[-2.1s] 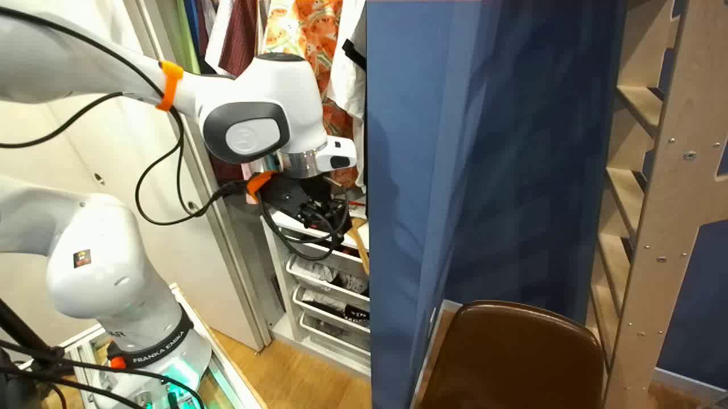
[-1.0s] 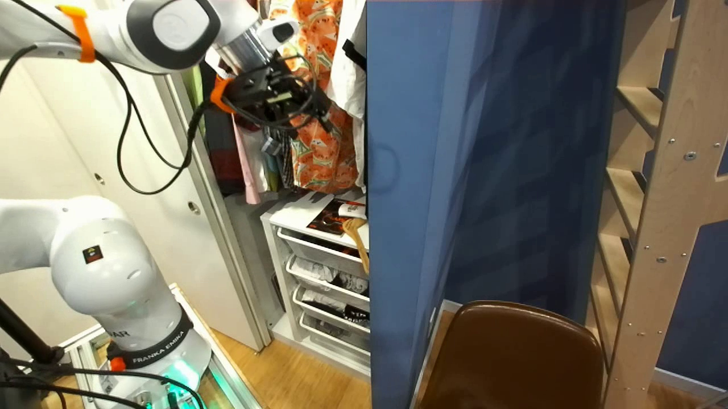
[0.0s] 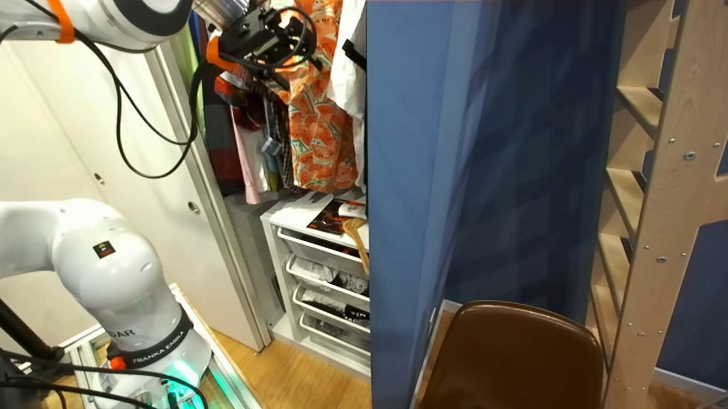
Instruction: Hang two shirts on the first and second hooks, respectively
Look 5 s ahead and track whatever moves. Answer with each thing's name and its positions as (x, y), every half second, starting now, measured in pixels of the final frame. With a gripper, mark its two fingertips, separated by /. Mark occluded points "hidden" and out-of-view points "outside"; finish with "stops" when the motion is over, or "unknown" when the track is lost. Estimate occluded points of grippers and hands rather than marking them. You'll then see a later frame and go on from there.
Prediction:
gripper: (321, 66)/(291, 85) outside/(293, 10) outside outside outside outside outside outside outside outside outside

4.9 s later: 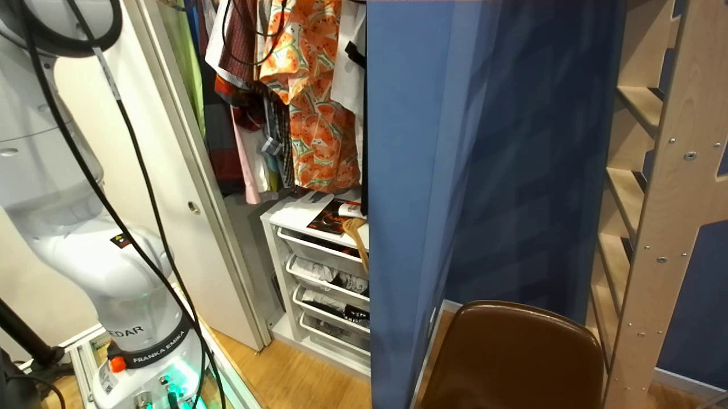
white shirt: (358, 73) (356, 72) (354, 72) (352, 71) (352, 69) (348, 70) (346, 77) (338, 90) (320, 100) (302, 100) (291, 107)

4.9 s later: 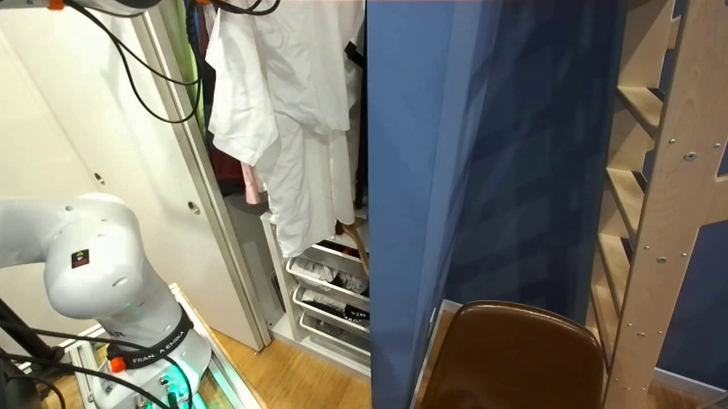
white shirt: (291, 107) (290, 111) (287, 113) (284, 114) (286, 122) (289, 122) (292, 119) (314, 122) (349, 126) stops

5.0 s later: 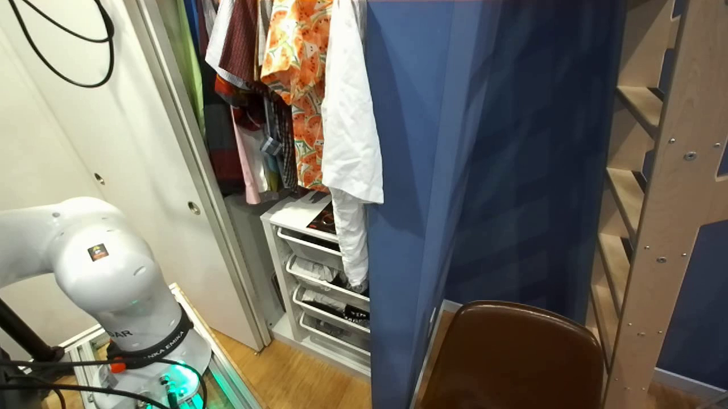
white shirt: (351, 128) (350, 128) (349, 128) (349, 128) (349, 128) (349, 128) (340, 127) (329, 126) stops

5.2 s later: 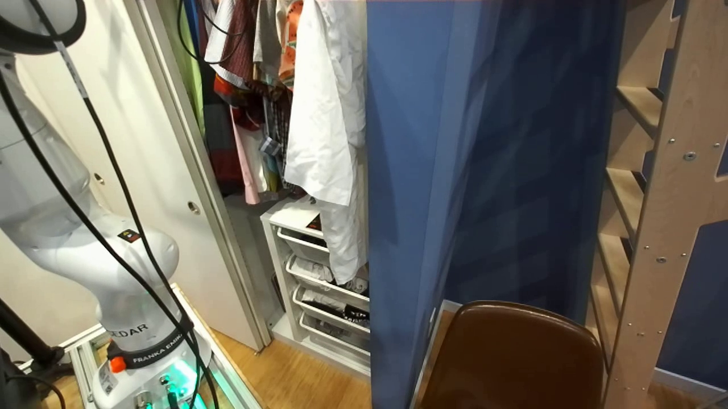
white shirt: (332, 126) (329, 126) (328, 126) (330, 126) (333, 126) (335, 127) (337, 127) (337, 127) (340, 128) (346, 128) (350, 128)
orange watermelon-print shirt: (320, 76) (319, 76) (319, 76) (321, 75) (324, 74) (328, 73) (329, 72) (328, 70) (324, 74) (310, 86) (293, 97)

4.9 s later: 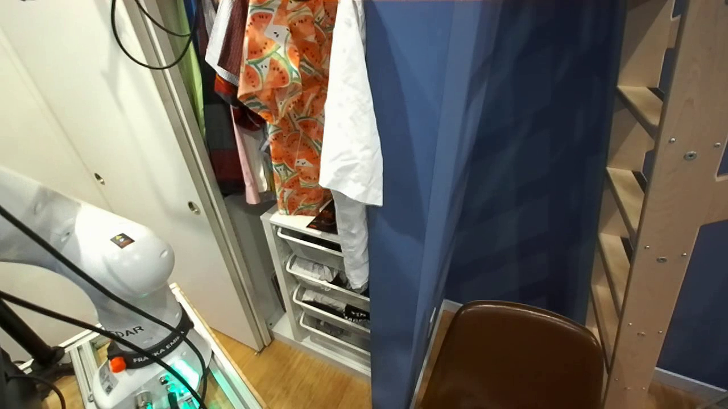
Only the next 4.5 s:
white shirt: (350, 128) (350, 128) (348, 128) (330, 128) (326, 127) (329, 128) (331, 128) stops
orange watermelon-print shirt: (296, 95) (284, 103) (274, 112) (269, 116) (268, 117) (273, 119) (280, 123) (289, 127) stops

